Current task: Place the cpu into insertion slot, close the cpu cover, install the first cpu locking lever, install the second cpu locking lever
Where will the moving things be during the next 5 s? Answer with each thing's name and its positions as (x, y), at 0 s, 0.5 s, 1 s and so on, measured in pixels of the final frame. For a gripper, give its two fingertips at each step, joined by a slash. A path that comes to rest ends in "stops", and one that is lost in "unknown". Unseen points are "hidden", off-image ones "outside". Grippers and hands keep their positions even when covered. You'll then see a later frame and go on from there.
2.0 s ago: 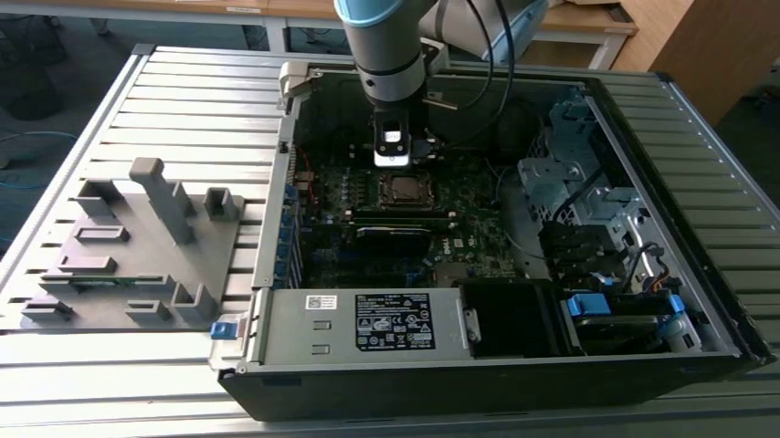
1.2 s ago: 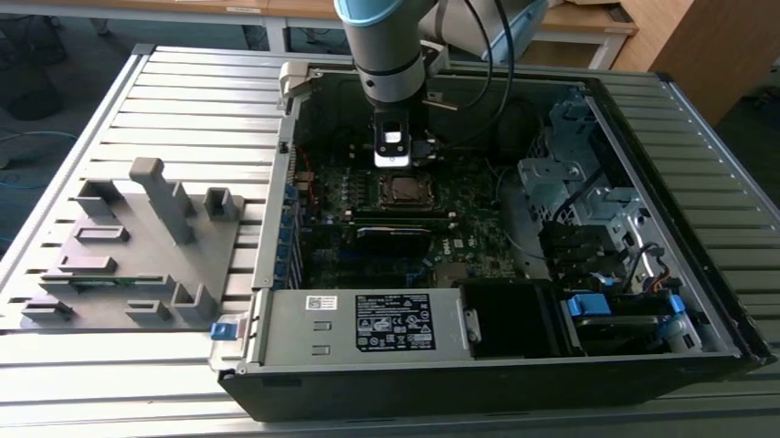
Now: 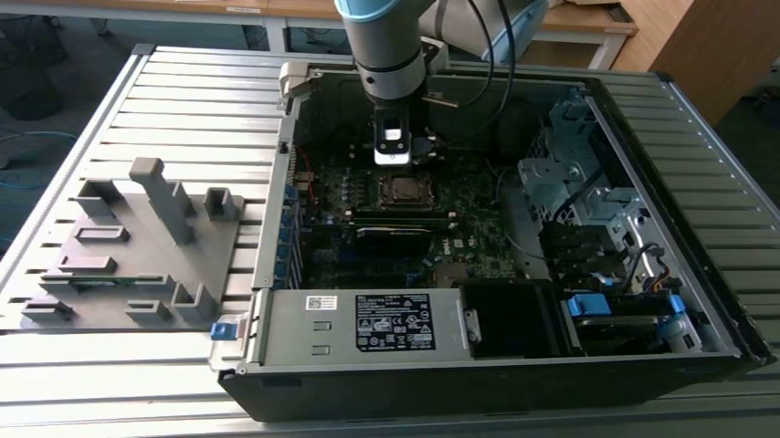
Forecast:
gripper: (415, 167)/(415, 167) (416, 163)/(416, 163) (417, 157)/(417, 157) (418, 152)/(418, 152) stops

